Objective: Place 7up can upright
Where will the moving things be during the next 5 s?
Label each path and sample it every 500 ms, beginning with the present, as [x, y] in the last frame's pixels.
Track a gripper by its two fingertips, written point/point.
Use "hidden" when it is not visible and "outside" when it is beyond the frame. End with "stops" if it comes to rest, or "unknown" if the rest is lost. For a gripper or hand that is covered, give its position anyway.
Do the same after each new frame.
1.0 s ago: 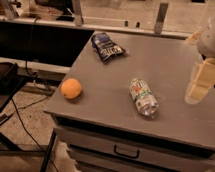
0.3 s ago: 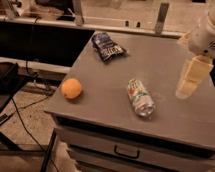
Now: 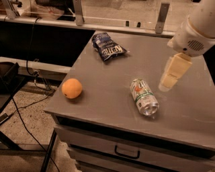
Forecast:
7up can: [144, 97] [142, 97] [141, 97] [142, 97] [143, 97] [142, 97] [143, 96] [146, 92] [154, 84] [158, 85] [157, 83]
robot gripper: [163, 88]/[169, 44] [146, 83]/[158, 45] [133, 83]/[156, 54] [123, 85]/[158, 66] [113, 87]/[161, 78] [117, 91]/[152, 84] [126, 92]/[148, 85] [128, 88]/[149, 79] [134, 79]/[153, 69] [137, 77]/[151, 66] [139, 74]/[151, 64]

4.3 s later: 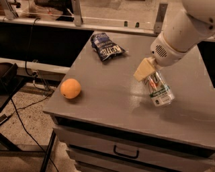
7up can: [158, 86] [157, 84] [157, 82] [155, 80] [149, 75] [144, 71] [139, 71] [139, 73] [140, 76] [141, 77] [141, 77]
robot gripper: [136, 79]/[151, 67] [138, 75]/[151, 65] [140, 71]/[151, 63] [140, 68]/[150, 60] [138, 63]/[147, 56] [136, 59]/[145, 51] [131, 62]/[140, 51] [128, 66]/[138, 53] [127, 68]/[137, 55] [126, 76]/[146, 55] [133, 79]/[158, 56]

